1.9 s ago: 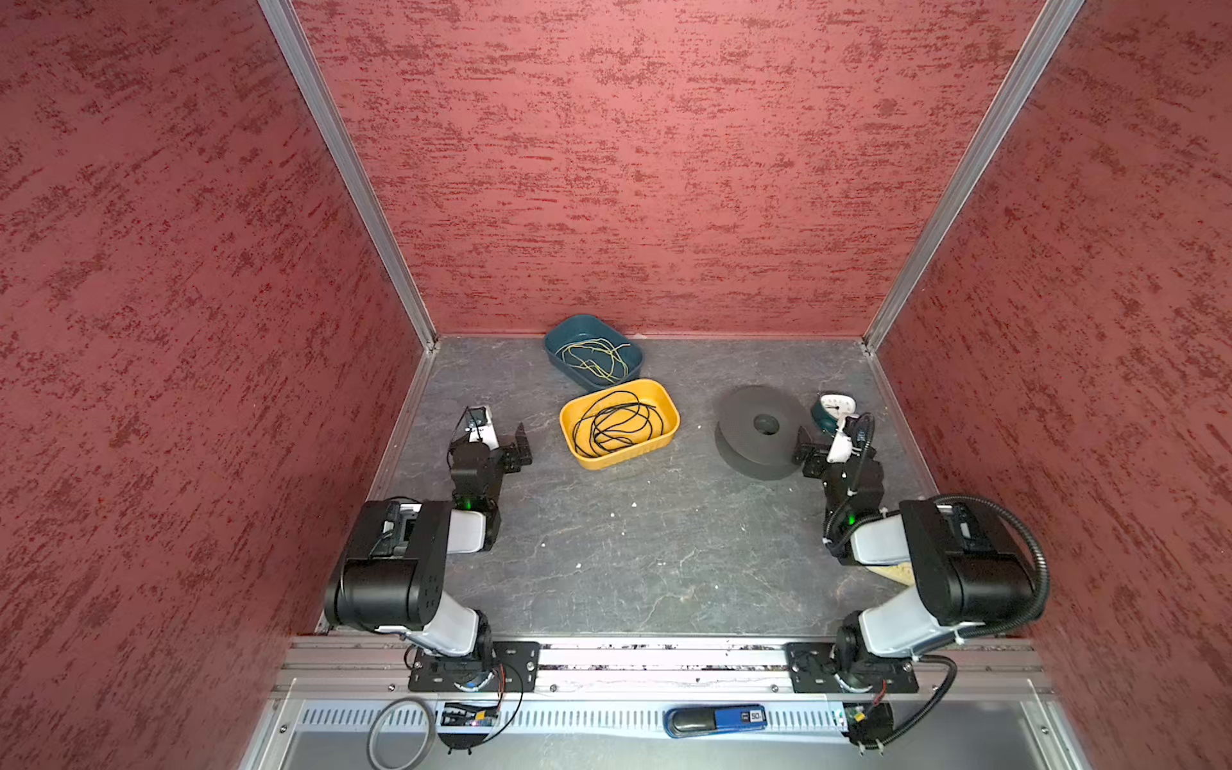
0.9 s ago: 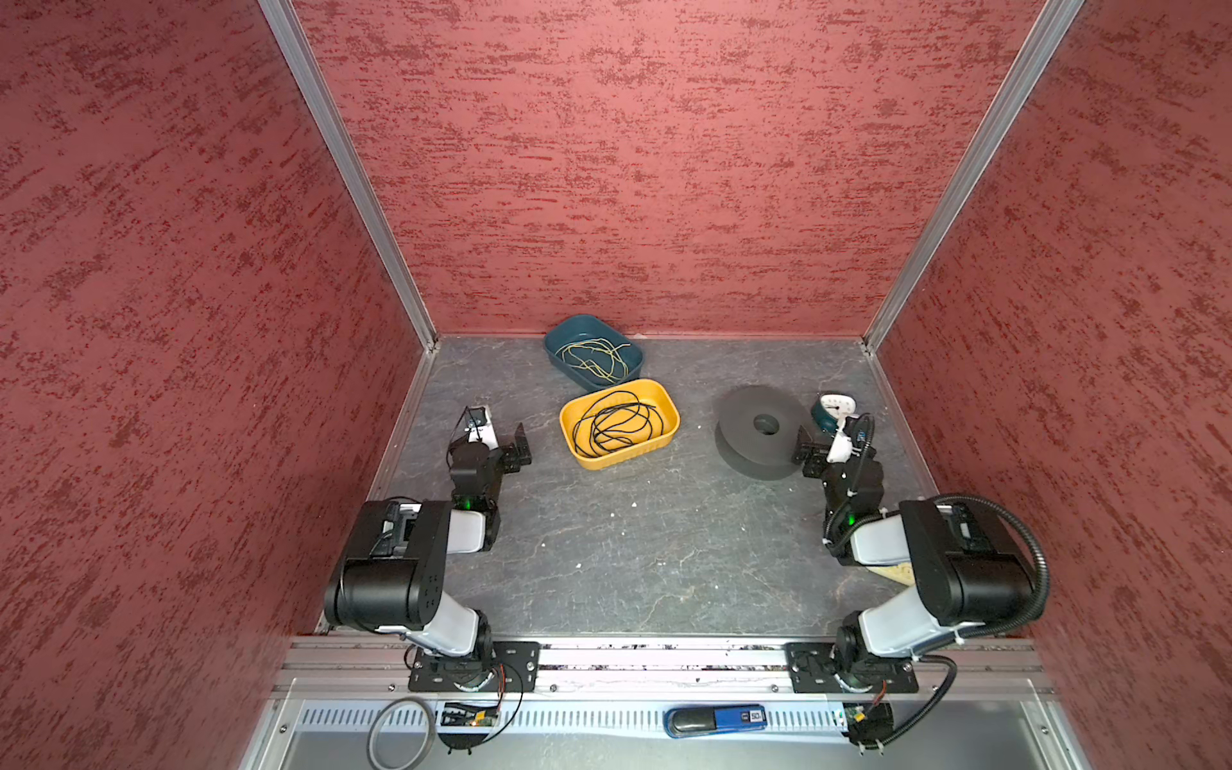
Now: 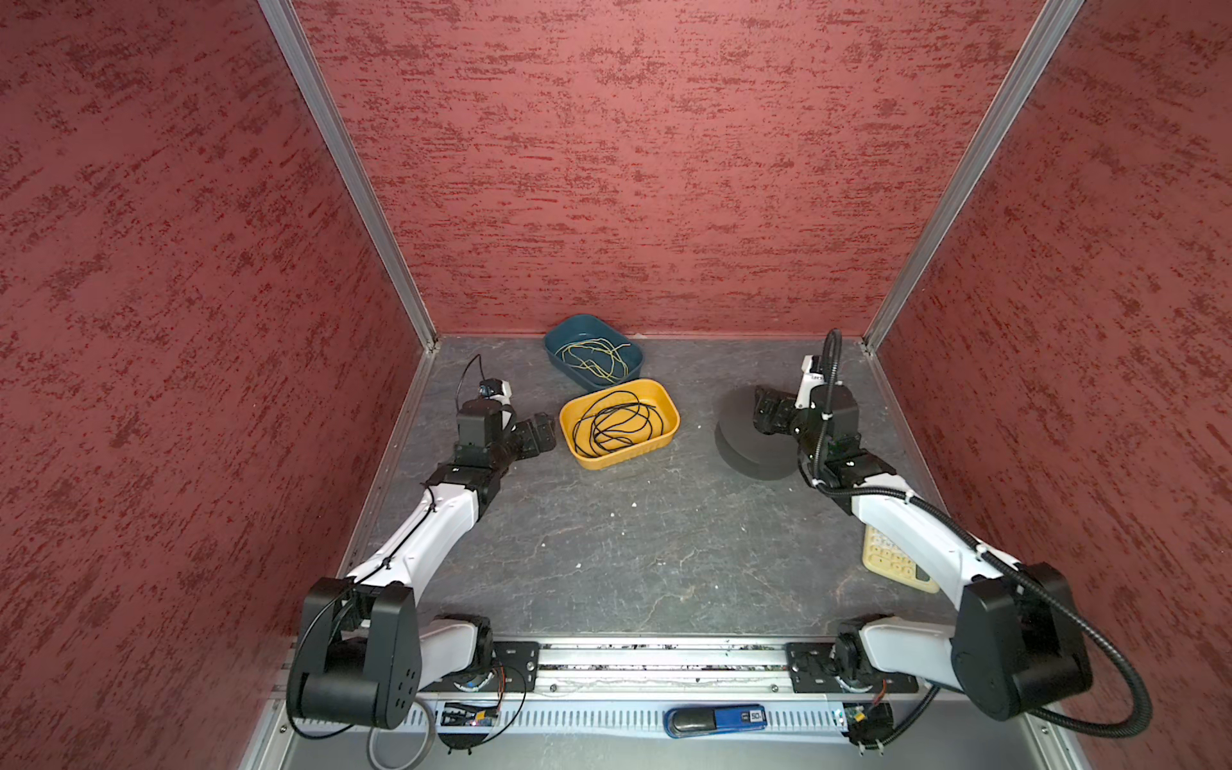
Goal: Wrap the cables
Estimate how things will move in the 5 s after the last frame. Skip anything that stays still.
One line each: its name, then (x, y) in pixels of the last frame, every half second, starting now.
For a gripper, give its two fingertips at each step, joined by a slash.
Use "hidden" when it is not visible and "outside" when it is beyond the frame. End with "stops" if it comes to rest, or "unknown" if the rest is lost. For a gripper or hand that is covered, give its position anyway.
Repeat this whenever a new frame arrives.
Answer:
robot's left gripper: (513, 429)/(554, 420) (541, 445)/(578, 436) stops
robot's right gripper: (758, 388)/(802, 396) (708, 394)/(748, 396) (626, 408)/(661, 392) (614, 431)/(641, 404) (613, 445)/(636, 415) (610, 440)/(630, 410) (602, 431)/(609, 420) (599, 424)/(600, 424) (600, 399)/(601, 399) (605, 363)/(606, 362) (603, 404)/(605, 402)

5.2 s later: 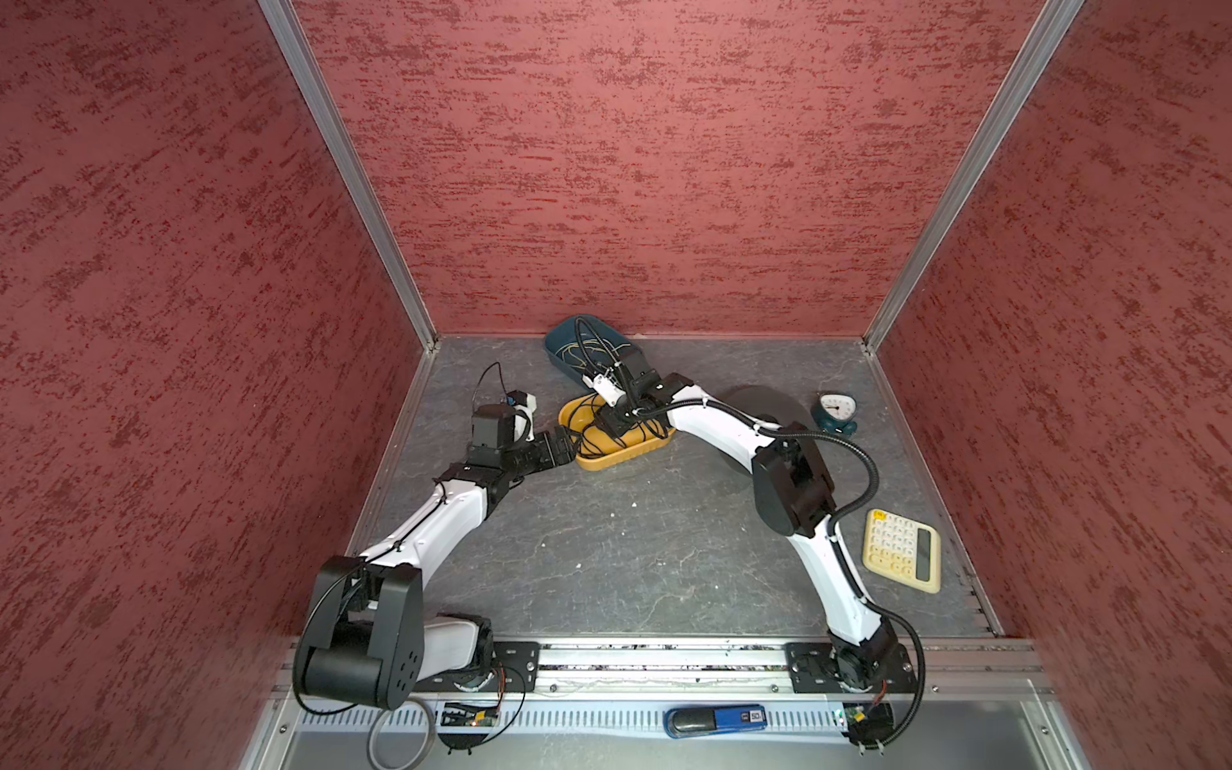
black cable: (614, 424) (614, 425) (612, 424) (611, 424) (612, 421) (617, 409) (631, 371) (651, 360) (667, 375) (683, 391) (663, 423)
robot's left gripper: (546, 448)/(581, 438) (546, 448)/(582, 438) (546, 449)/(582, 439) (547, 450)/(582, 440) (545, 446)/(580, 437) (549, 446)/(580, 439) (579, 429)/(620, 436) (603, 387)/(644, 398) (608, 378)/(627, 382) (602, 354)/(603, 354) (614, 360)/(615, 360)
robot's right gripper: (597, 424)/(615, 407) (588, 439)/(613, 412) (583, 430)/(601, 412) (593, 421)/(594, 420) (592, 387)/(593, 386) (607, 349)/(608, 348) (641, 302)/(642, 301) (665, 303)/(666, 303) (718, 318)/(719, 318) (736, 362)/(737, 362) (729, 405)/(730, 404)

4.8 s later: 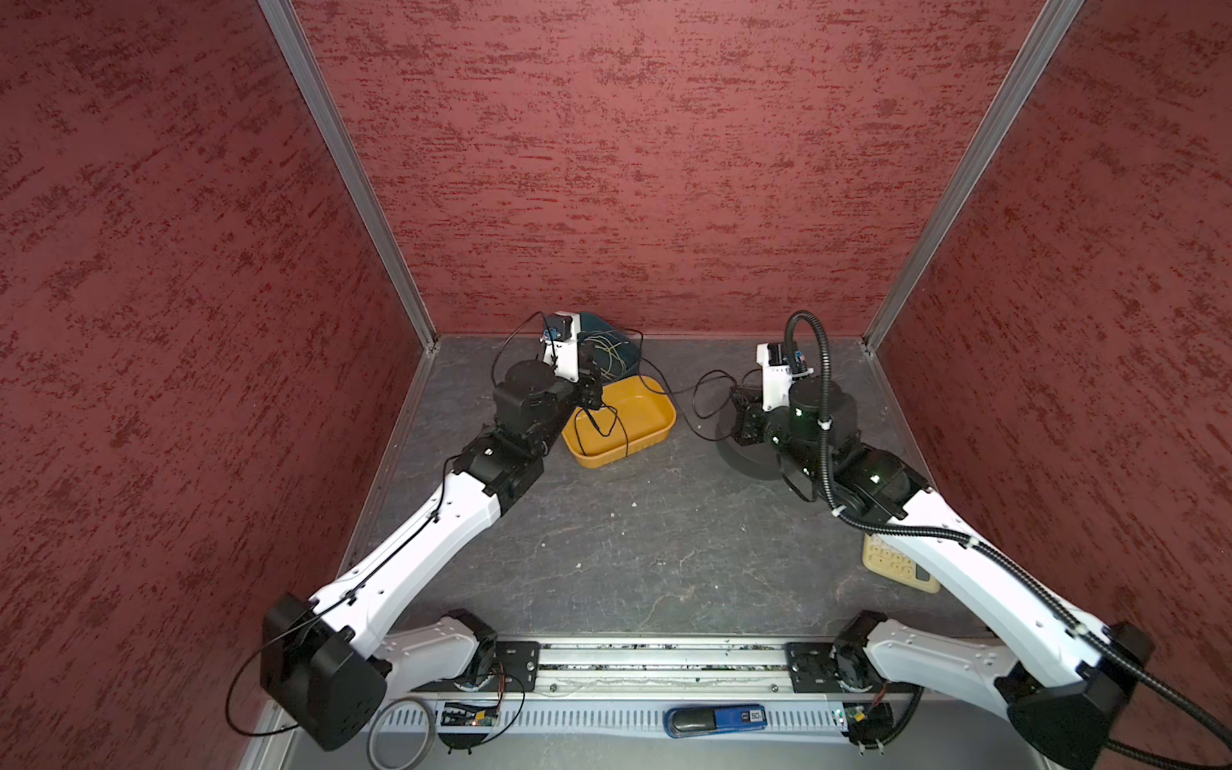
black cable: (666, 406) (659, 449) (653, 470) (653, 484) (652, 494) (651, 496) (647, 496) (635, 501) (631, 502) (624, 501) (614, 501)
robot's left gripper: (594, 347)/(595, 347) (640, 395)/(641, 395) (602, 426)/(602, 426) (614, 454)/(614, 455) (617, 470)/(618, 471) (618, 475)/(619, 476) (609, 471)/(610, 472) (604, 467)/(605, 468) (605, 464)/(607, 465) (605, 438)/(607, 438) (598, 421)/(599, 421)
robot's right gripper: (732, 391)/(733, 391) (724, 433)/(725, 433) (719, 464)/(723, 464) (687, 445)/(721, 440) (641, 456)/(664, 454) (622, 466)/(631, 466) (606, 459)/(606, 458) (561, 464)/(571, 453) (633, 438)/(661, 425) (642, 494)/(661, 472) (588, 498)/(603, 478)

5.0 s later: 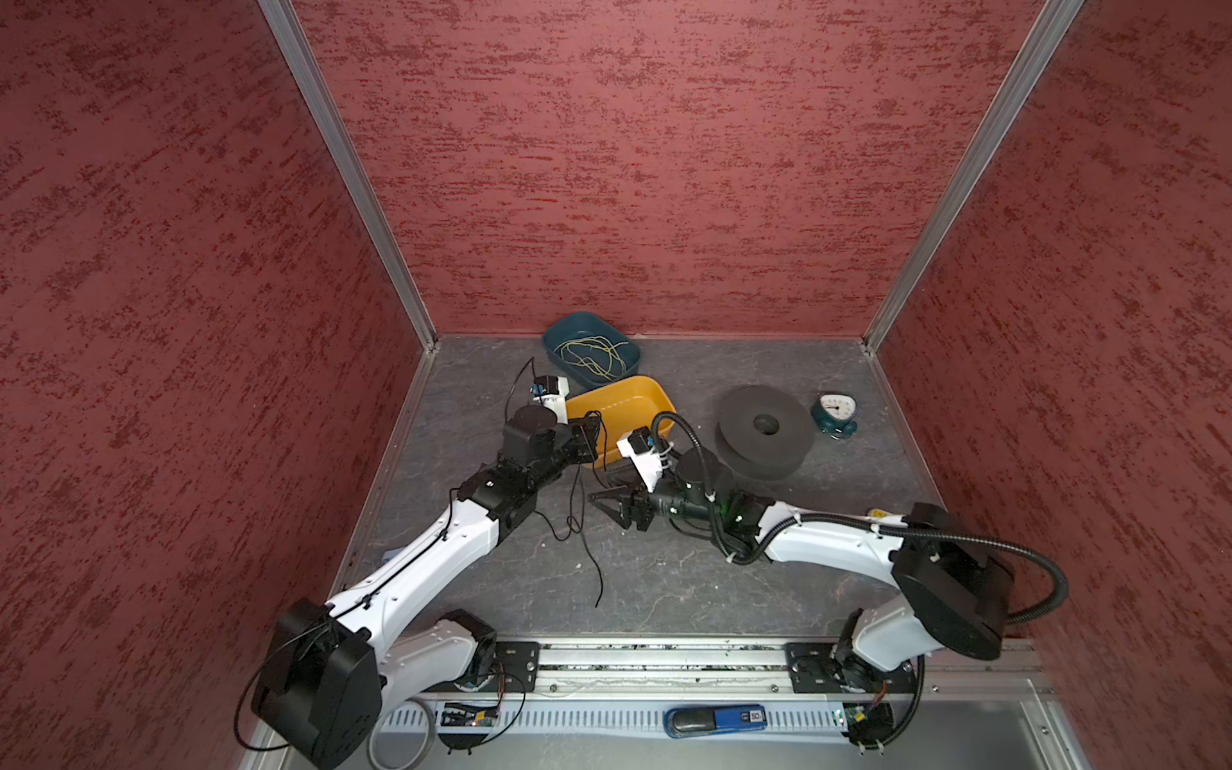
black cable: (614, 501) (610, 499) (612, 499) (624, 492) (640, 489) (655, 482) (643, 474) (639, 461) (652, 455) (660, 464) (657, 466)
robot's left gripper: (598, 421)/(599, 421) (591, 417)/(592, 416) (576, 418)/(600, 413) (580, 428)/(603, 429) (621, 468)/(639, 474) (625, 453)/(625, 453) (535, 427)/(536, 427) (460, 425)/(461, 425) (512, 436)/(514, 435) (595, 452)/(597, 453) (618, 467)/(620, 468)
robot's right gripper: (588, 498)/(603, 478) (569, 482)/(579, 473) (577, 485)/(577, 484) (619, 463)/(620, 462) (641, 466)/(641, 465) (674, 457)/(675, 457) (795, 454)/(796, 454) (874, 463)/(875, 464) (876, 460)/(889, 470) (819, 438)/(849, 459) (736, 459)/(759, 472)

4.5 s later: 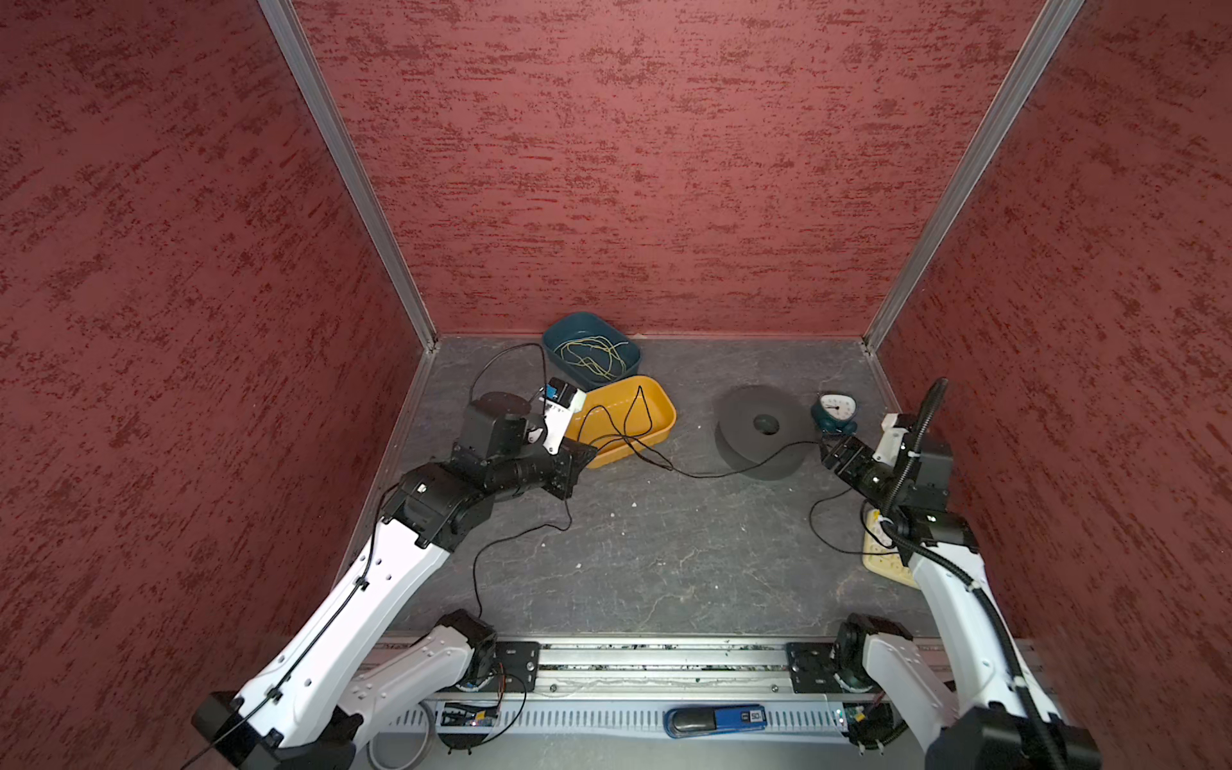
black cable: (660, 464) (657, 466) (654, 467) (646, 466) (650, 481) (658, 493) (666, 493) (674, 487) (674, 487) (670, 489) (676, 466)
robot's left gripper: (595, 452)/(597, 453) (618, 467)/(620, 468) (613, 459)/(615, 461) (590, 452)/(597, 456) (564, 450)/(597, 458) (658, 484)/(679, 496) (695, 510)/(711, 518) (714, 498)/(720, 500) (706, 492)/(724, 498) (704, 500)/(704, 501) (609, 462)/(610, 462)
robot's right gripper: (819, 438)/(849, 459) (736, 459)/(759, 472) (705, 466)/(723, 486) (711, 455)/(712, 456) (731, 424)/(731, 425) (734, 425)/(735, 426) (737, 420)/(737, 420) (739, 416)/(740, 417) (741, 416)/(742, 416) (762, 418)/(762, 419) (833, 425)/(834, 425)

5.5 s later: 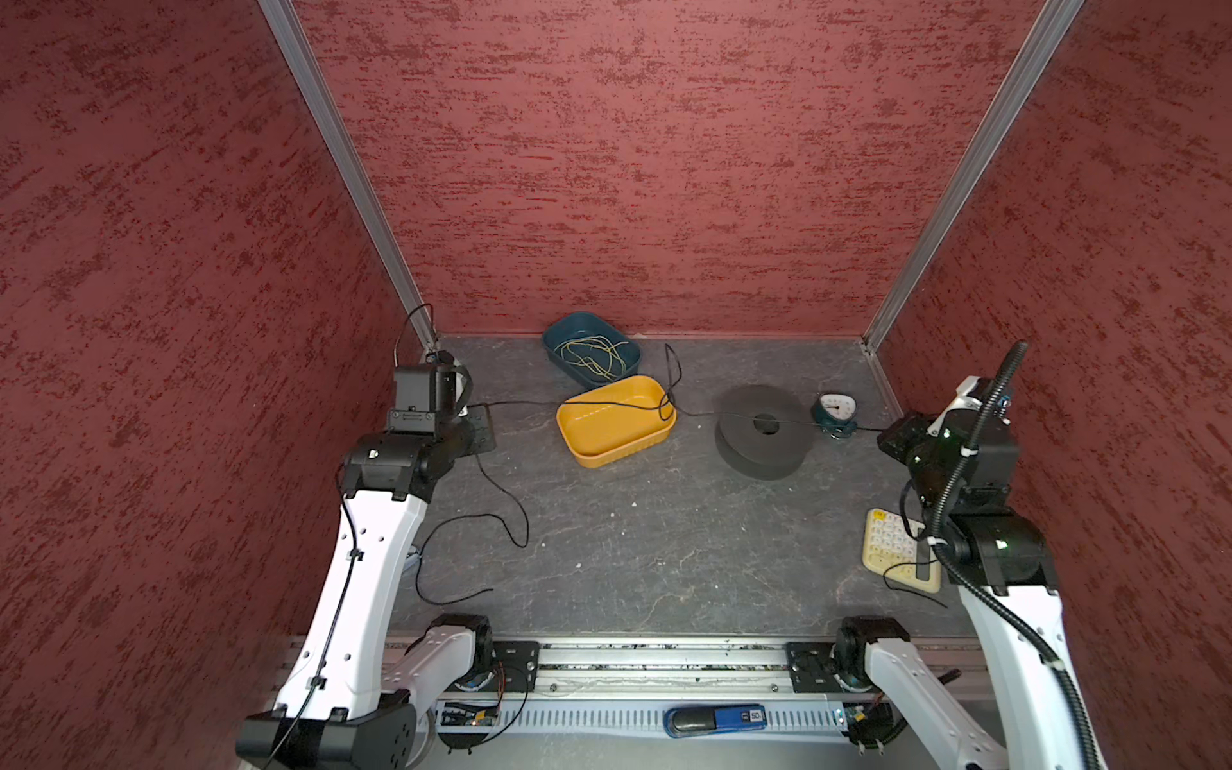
black cable: (653, 435) (646, 450) (653, 483) (655, 501) stops
dark gray spool: (764, 431) (764, 431) (764, 431) (764, 431) (764, 431) (764, 431) (763, 430) (765, 417) (758, 403) (726, 409) (706, 408)
robot's left gripper: (475, 424)/(476, 424) (430, 429)/(431, 429) (525, 432)/(526, 432) (553, 444)/(554, 444) (563, 449)/(564, 449) stops
robot's right gripper: (909, 413)/(910, 413) (955, 417)/(956, 418) (878, 452)/(879, 452) (834, 452)/(860, 474) (810, 433)/(826, 457) (804, 430)/(814, 450) (794, 430)/(796, 441) (796, 408)/(796, 408) (760, 377)/(761, 377) (711, 391)/(712, 391) (694, 388)/(696, 388)

